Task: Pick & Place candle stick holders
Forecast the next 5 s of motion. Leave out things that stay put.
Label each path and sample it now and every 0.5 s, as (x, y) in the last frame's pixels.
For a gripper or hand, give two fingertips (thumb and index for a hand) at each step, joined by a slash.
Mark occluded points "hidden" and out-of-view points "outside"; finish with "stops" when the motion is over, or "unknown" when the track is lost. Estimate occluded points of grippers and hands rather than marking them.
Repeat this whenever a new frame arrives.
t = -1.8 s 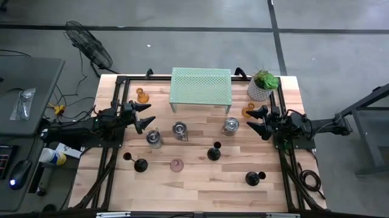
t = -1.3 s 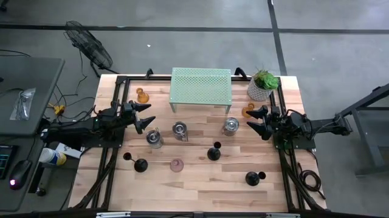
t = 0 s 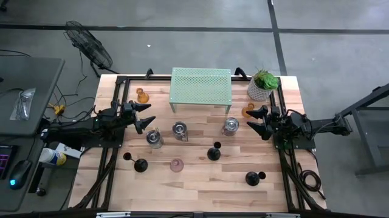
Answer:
robot's right gripper: (246, 122)/(246, 112) (246, 122)/(246, 112) (246, 122)/(246, 112) (247, 122)/(246, 112) (250, 118)/(248, 109) (244, 110)/(248, 102) (249, 105)/(260, 105) (251, 111)/(263, 109) (246, 118)/(257, 115) (245, 116)/(257, 111) (245, 111)/(257, 107)

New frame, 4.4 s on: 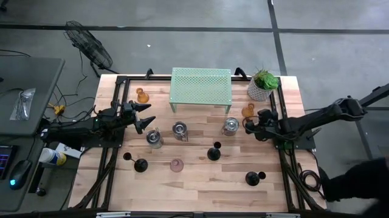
amber glass candlestick holder: (248, 111) (248, 111) (248, 111) (248, 111) (247, 110) (247, 110) (245, 109) (244, 103) (244, 90) (235, 80) (228, 73)
hand on the right: outside (357, 87)/(354, 93) (342, 21)/(339, 27) outside outside outside outside outside outside outside outside
robot's right gripper: (245, 117)/(257, 112) (245, 112)/(257, 107) (242, 109)/(254, 106) (243, 108)/(251, 106) (245, 108)/(250, 107) (245, 108)/(249, 106) (242, 107)/(246, 105) (241, 101)/(244, 99) (243, 85)/(247, 84) (233, 76)/(237, 74) (226, 69)/(230, 68)

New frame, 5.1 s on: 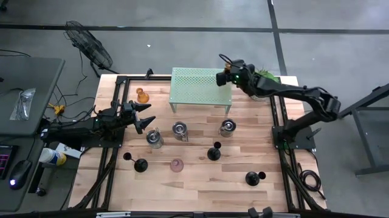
robot's right gripper: (225, 68)/(229, 67) (220, 68)/(224, 67) (221, 68)/(225, 67) (221, 67)/(225, 66) (221, 66)/(225, 65) (220, 68)/(225, 67) (220, 69)/(225, 68) (219, 70)/(225, 68) (216, 73)/(227, 69) (218, 85)/(230, 82) (228, 111)/(239, 109)

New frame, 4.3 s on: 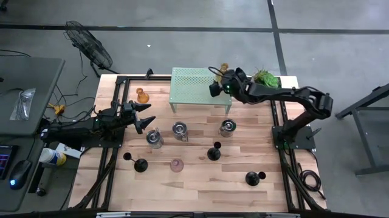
robot's right gripper: (214, 81)/(226, 77) (225, 100)/(236, 98) (229, 119)/(239, 117) (231, 125)/(241, 123) (233, 126)/(242, 125) (234, 128)/(244, 126) (236, 128)/(244, 127) (239, 128)/(243, 127) stops

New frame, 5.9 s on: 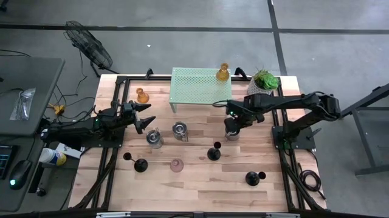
robot's right gripper: (238, 128)/(238, 128) (239, 127)/(239, 127) (239, 127)/(239, 127) (239, 125)/(239, 125) (240, 130)/(244, 127) (234, 146)/(243, 137) (231, 144)/(237, 134) (229, 141)/(235, 130) (225, 138)/(232, 126) (220, 139)/(227, 126) (220, 136)/(225, 126)

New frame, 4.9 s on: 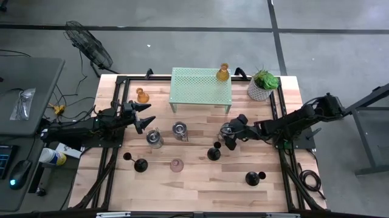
glass jar with silver lid: (227, 132) (227, 132) (225, 125) (221, 110) (206, 95) (191, 81) (182, 73) stops
robot's right gripper: (220, 137)/(226, 125) (220, 137)/(225, 126) (220, 129)/(227, 120) (214, 111)/(223, 103) (198, 91)/(209, 85) (181, 80)/(191, 71) (174, 69)/(186, 62) (175, 67)/(187, 62) (175, 68)/(187, 63) (175, 71)/(186, 66) (175, 72)/(187, 67)

